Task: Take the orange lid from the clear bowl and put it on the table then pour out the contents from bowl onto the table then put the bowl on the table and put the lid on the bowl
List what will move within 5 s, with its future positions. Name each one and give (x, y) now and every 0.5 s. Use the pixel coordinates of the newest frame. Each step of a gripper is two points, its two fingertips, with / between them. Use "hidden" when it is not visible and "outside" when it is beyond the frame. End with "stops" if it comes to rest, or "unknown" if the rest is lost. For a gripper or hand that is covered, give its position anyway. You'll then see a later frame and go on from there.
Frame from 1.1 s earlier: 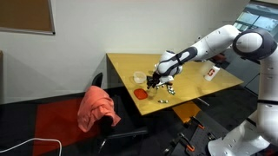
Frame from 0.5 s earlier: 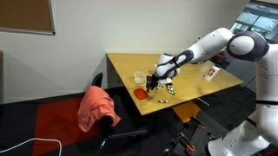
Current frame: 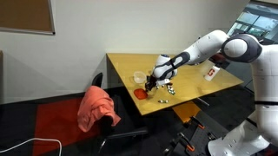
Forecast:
orange lid: (140, 94) (140, 94) (141, 94) (141, 94) (140, 85) (142, 79) (145, 73) stops
gripper: (150, 90)/(147, 91) (149, 91)/(145, 92) (146, 91)/(145, 92) (146, 91)/(145, 91) (145, 84)/(144, 84) (147, 74)/(147, 74) (151, 72)/(150, 72) (149, 72)/(148, 72) stops

